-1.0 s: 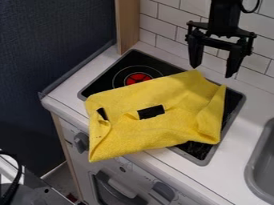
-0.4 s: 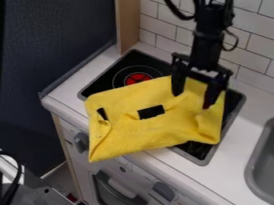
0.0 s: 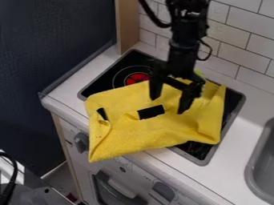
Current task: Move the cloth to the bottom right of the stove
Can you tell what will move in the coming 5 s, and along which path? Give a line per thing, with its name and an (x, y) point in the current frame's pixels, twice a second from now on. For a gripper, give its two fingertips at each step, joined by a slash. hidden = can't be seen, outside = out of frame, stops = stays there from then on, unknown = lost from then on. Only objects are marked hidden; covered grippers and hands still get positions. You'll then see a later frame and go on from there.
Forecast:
yellow cloth: (156, 116) (156, 116) (156, 116) (155, 116) (153, 115) (152, 113) (162, 122) (182, 133) (208, 138) (229, 141) (229, 142)
black robot gripper: (153, 100)/(180, 113) (141, 103)/(167, 116) (138, 109)/(163, 120) (139, 117)/(159, 124) (145, 114)/(152, 116) (147, 103)/(152, 105) (169, 105)/(174, 108) (205, 118)/(211, 120) (238, 133)/(244, 135) (255, 143)/(267, 149) (243, 120)/(272, 137)

